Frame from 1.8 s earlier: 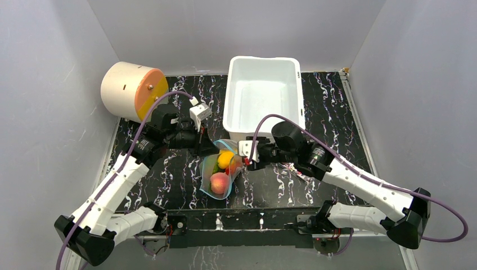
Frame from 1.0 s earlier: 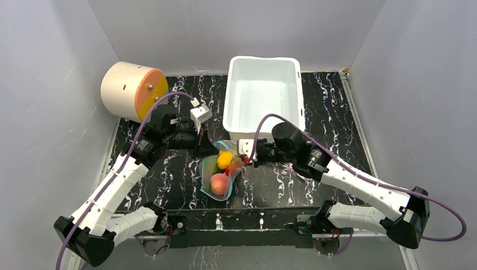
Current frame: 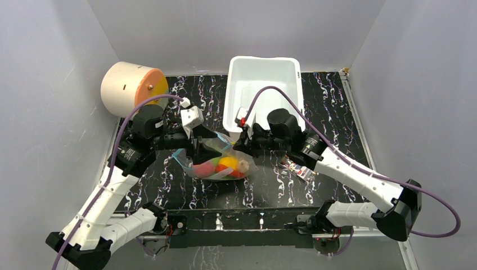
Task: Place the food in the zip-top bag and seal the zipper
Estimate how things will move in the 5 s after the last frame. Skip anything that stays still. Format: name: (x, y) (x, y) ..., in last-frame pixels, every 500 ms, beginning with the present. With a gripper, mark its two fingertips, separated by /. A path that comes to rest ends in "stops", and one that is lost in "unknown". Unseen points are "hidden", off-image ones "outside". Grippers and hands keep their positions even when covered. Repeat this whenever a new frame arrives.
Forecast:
robot's left gripper: (218, 137)/(221, 153) (222, 137)/(224, 153) (227, 143)/(227, 156) (230, 149)/(230, 150) (229, 151)/(229, 151) stops

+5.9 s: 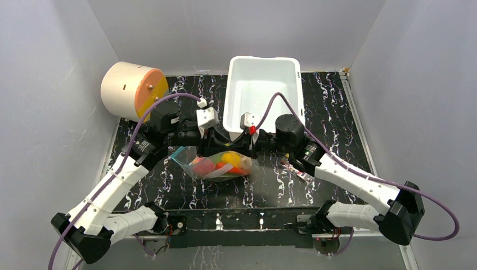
clear zip-top bag of food: (216, 163) (218, 165) (225, 167) (231, 167) (230, 167) (230, 167) (231, 167) (233, 168) stops
pink peach: (203, 166) (206, 168) (213, 171) (218, 172) (217, 171) (217, 172) (217, 170) (218, 171) (219, 172) (218, 170) (217, 167)
yellow lemon: (232, 160) (233, 162) (241, 163) (247, 163) (246, 164) (247, 164) (247, 164) (249, 164) stops
orange carrot: (233, 169) (235, 172) (244, 172) (249, 171) (248, 172) (249, 172) (249, 172) (250, 171) (252, 173) (251, 175) (249, 172)

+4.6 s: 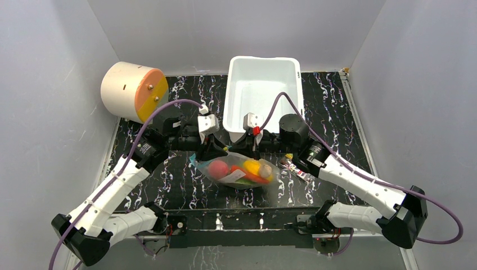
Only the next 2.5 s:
robot's right gripper: (228, 149)/(228, 149) (230, 149)/(230, 149) (229, 148)/(229, 148) (230, 147)/(230, 147) (235, 148)/(235, 148) (233, 159)/(234, 151)

